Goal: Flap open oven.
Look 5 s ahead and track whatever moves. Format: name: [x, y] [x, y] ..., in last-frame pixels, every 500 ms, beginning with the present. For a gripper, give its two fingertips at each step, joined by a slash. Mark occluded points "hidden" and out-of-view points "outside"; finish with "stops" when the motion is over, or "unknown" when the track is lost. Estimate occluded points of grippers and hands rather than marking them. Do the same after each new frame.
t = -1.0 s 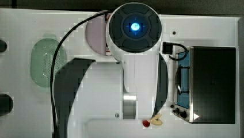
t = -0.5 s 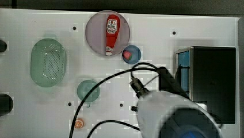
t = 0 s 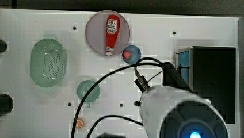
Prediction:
blue oven door with black handle: [183, 79] [183, 79] [183, 79] [183, 79] [183, 79] [183, 79] [181, 79] [175, 79] [169, 79] [163, 78] [162, 78]
gripper: [153, 102]/[145, 90] [152, 97]/[147, 91] [177, 88]/[170, 85] [198, 87]/[191, 85] [193, 85]/[186, 84] [190, 82]/[184, 81] [189, 82]/[182, 82] [176, 80]/[170, 80] [161, 79]/[156, 79] [149, 82]/[144, 82] [146, 81]/[141, 81]

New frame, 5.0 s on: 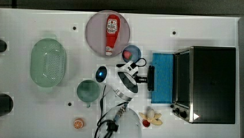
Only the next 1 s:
gripper: [145, 81]/[141, 81] [140, 69]/[135, 66] [132, 74]/[127, 68]

